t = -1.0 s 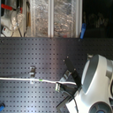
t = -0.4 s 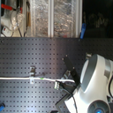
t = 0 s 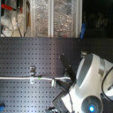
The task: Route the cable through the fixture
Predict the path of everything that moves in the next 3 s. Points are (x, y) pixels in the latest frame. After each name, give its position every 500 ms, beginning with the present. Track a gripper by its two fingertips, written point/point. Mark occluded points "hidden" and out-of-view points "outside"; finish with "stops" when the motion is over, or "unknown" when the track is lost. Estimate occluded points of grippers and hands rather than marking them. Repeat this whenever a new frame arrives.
white cable: (56, 79) (56, 77) (55, 75) (54, 74) (53, 74) (53, 75) (53, 75)
robot's right gripper: (73, 81)/(74, 80) (66, 78)/(67, 77) (64, 75)/(64, 74) (63, 72)/(63, 71) (61, 71)/(61, 70) (58, 70)/(59, 69) (61, 73)/(61, 73)

